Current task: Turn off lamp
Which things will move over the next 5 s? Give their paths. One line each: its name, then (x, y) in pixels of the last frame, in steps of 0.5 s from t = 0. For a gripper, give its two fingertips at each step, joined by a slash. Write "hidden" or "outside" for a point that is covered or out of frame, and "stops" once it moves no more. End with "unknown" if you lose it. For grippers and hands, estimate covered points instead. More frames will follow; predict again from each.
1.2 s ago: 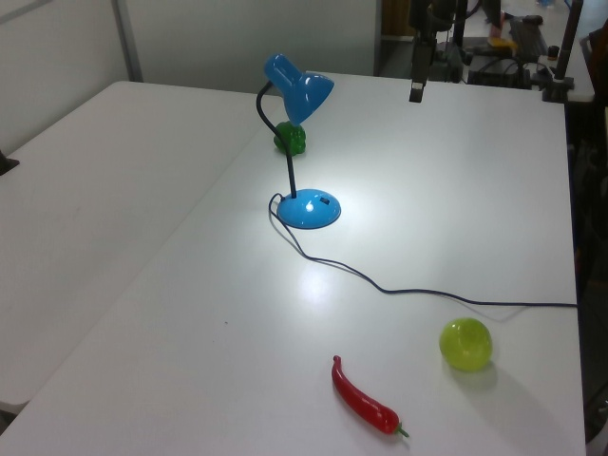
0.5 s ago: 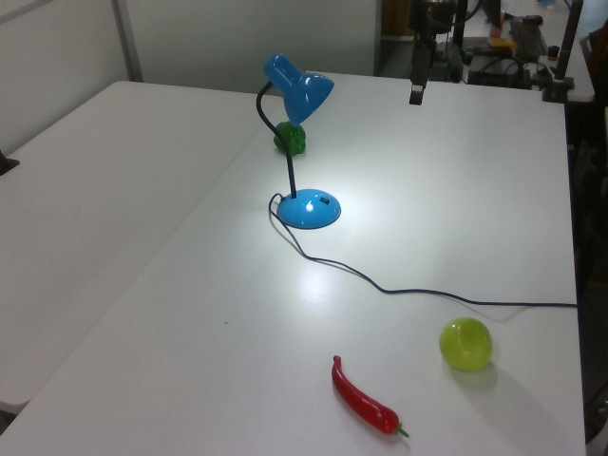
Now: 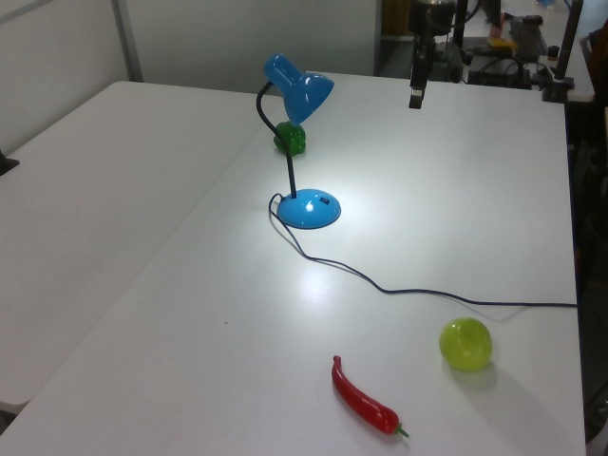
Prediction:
gripper: (417, 99)/(415, 107) (416, 106)/(415, 108) (416, 113)/(416, 113) (397, 139)/(397, 140) (378, 160)/(378, 160) (362, 166)/(362, 166) (347, 175)/(347, 175) (338, 182)/(338, 182) (332, 186)/(332, 186) (327, 193)/(327, 193) (327, 198)/(327, 198)

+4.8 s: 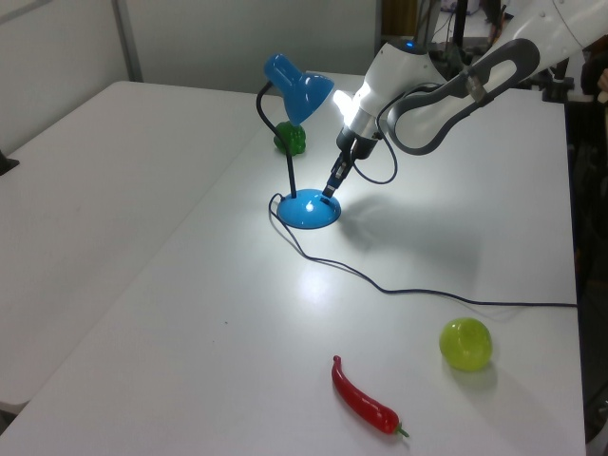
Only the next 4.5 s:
gripper: (327, 196)/(327, 196) (328, 201)/(328, 201) (328, 201)/(328, 201) (328, 201)/(328, 201) (330, 203)/(330, 204) (356, 208)/(356, 208) (400, 180)/(399, 188) (432, 115)/(428, 134) (438, 87)/(426, 105) (426, 75)/(418, 90)

